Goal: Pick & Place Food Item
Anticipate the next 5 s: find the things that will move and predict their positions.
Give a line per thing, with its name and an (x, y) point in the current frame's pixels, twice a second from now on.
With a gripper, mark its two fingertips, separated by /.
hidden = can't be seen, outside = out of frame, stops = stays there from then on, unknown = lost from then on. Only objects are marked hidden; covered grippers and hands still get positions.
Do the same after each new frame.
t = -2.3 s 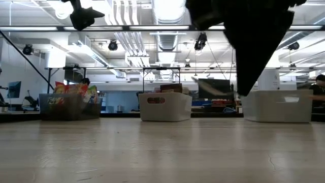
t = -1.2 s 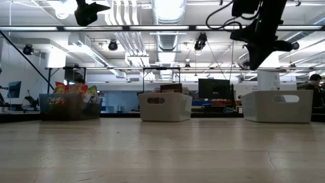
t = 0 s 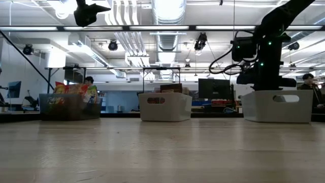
robot's left gripper: (110, 10)/outside (110, 9)/outside (109, 8)/outside (116, 5)/outside (102, 10)/outside (53, 5)/outside outside outside outside outside outside
robot's right gripper: (263, 109)/(263, 109) (265, 112)/(266, 112) (262, 112)/(266, 112) (254, 102)/(264, 104) (250, 82)/(258, 85) (246, 70)/(256, 75) (248, 69)/(258, 75) (251, 67)/(261, 73) (255, 65)/(263, 72) (259, 63)/(266, 71) (259, 63)/(265, 71)

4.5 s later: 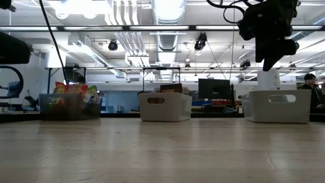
black slotted spoon: hidden hidden hidden (1, 156) hidden hidden (156, 0) (156, 1) hidden hidden hidden
robot's left gripper: outside outside outside outside (19, 99)/(19, 99) outside outside outside outside outside outside
robot's right gripper: (259, 63)/(266, 71) (259, 63)/(265, 71) (259, 63)/(265, 71) (259, 63)/(265, 71) (257, 61)/(260, 69) outside/(244, 9) outside outside outside outside outside

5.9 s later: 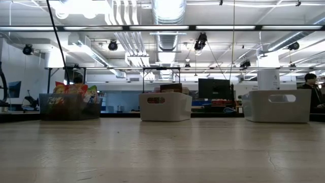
black slotted spoon: hidden hidden (204, 12) (245, 54) (272, 87) (277, 99) (277, 103) stops
robot's right gripper: outside outside (227, 14)/(227, 14) (268, 59)/(268, 59) (299, 86)/(299, 86) (295, 96)/(295, 96) (296, 103)/(296, 103) (299, 104)/(299, 104) (298, 104)/(298, 104) (295, 104)/(298, 103) (291, 104)/(298, 102)

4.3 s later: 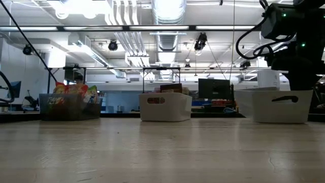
robot's right gripper: (297, 104)/(297, 104) (293, 104)/(299, 103) (291, 103)/(297, 101) (284, 92)/(290, 91) (277, 80)/(282, 81) (288, 79)/(289, 79) (297, 93)/(297, 93) (297, 98)/(297, 98) (288, 88)/(288, 88) (267, 59)/(267, 59) outside

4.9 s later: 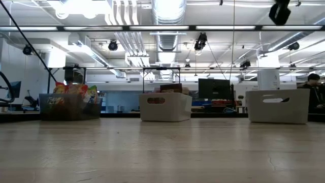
robot's left gripper: outside outside (90, 12)/outside (80, 37)/(73, 18) (79, 46)/(72, 29) (77, 54)/(71, 39) (79, 66)/(72, 51) (83, 60)/(74, 47) stops
robot's right gripper: (252, 0)/(252, 0) outside outside outside outside (270, 4)/(270, 4) (271, 4)/(271, 4) (270, 14)/(270, 14) (262, 33)/(262, 33) (268, 37)/(268, 37) (268, 37)/(268, 37)

